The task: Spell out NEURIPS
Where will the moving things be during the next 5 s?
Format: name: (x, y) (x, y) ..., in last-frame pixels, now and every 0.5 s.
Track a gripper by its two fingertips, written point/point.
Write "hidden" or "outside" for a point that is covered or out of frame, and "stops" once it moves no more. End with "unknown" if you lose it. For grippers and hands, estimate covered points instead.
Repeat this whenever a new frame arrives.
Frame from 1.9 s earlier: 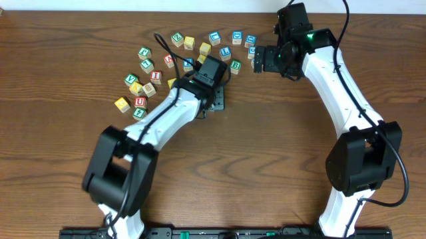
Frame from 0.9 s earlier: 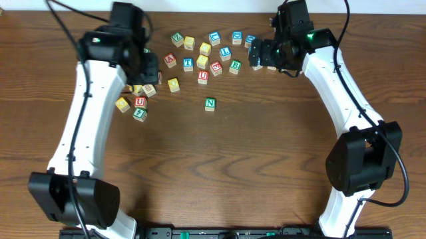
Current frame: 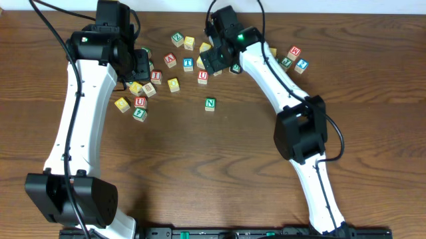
red E block: (216, 68) hidden hidden hidden hidden (234, 98) (235, 102) (234, 103) (234, 103) (234, 103) (226, 106)
robot's right gripper: (207, 65)/(229, 56) (208, 64)/(224, 56) (211, 70)/(224, 64) (213, 68)/(221, 65) (217, 72)/(222, 70) (229, 94)/(234, 91) (231, 101)/(238, 97) (230, 101)/(237, 97) (250, 81)/(257, 79) (243, 99)/(249, 97) (230, 103)/(236, 100)

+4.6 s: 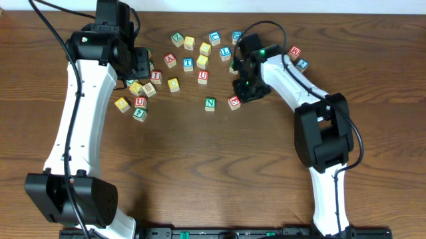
red E block: (234, 103) (225, 107) (223, 108) (223, 108) hidden hidden (223, 108) (223, 108) (223, 108) hidden hidden
robot's right gripper: (240, 100)/(246, 98) (229, 103)/(234, 101) (229, 99)/(233, 98) (218, 111)/(218, 111) (218, 118)/(218, 118) (227, 113)/(227, 113) (232, 110)/(232, 110) (236, 104)/(236, 104) (218, 105)/(218, 105) (219, 116)/(219, 116) (228, 108)/(228, 108)

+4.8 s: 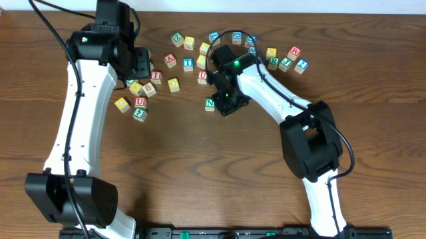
red E block: hidden hidden hidden (228, 100) (228, 102) (226, 107) (225, 109) (225, 109) (225, 109) hidden hidden
robot's right gripper: (226, 110)/(226, 110) (227, 103)/(227, 103) (228, 80)/(228, 80) (230, 85)/(230, 85) (229, 93)/(229, 93) (227, 98)/(227, 98) (223, 99)/(223, 99) (244, 97)/(244, 97) (236, 116)/(236, 116) (225, 114)/(225, 114) (223, 112)/(223, 112)

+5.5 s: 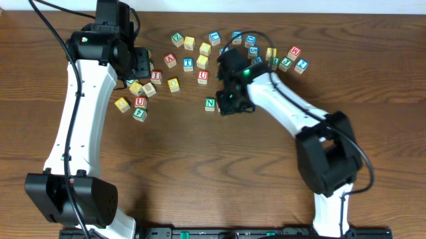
robot's right gripper: (227, 109)/(227, 109) (235, 99)/(235, 99) (229, 103)/(229, 103) (225, 105)/(225, 105) (226, 106)/(226, 106) (217, 113)/(217, 113) (217, 118)/(217, 118) (215, 115)/(215, 115) (215, 114)/(215, 114) (217, 114)/(217, 114) (220, 114)/(220, 114)

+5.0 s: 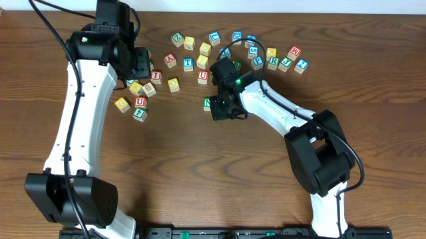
robot's right gripper: (220, 114)/(220, 114) (219, 113)/(219, 113) (217, 114)/(217, 114) (233, 102)/(233, 102) (228, 108)/(228, 108) (227, 108)/(227, 108) (224, 108)/(224, 108) (223, 106)/(223, 106) (218, 93)/(219, 93) (209, 79)/(210, 79) (206, 89)/(206, 89)

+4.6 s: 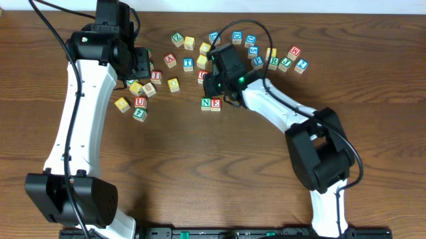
robot's right gripper: (208, 83)/(208, 83) (205, 90)/(205, 90) (204, 96)/(204, 96) (203, 93)/(203, 93) (199, 101)/(199, 101) (197, 117)/(197, 117) (203, 113)/(203, 113) (204, 113)/(204, 113) (200, 110)/(200, 110) (205, 99)/(205, 99) (206, 102)/(206, 102)

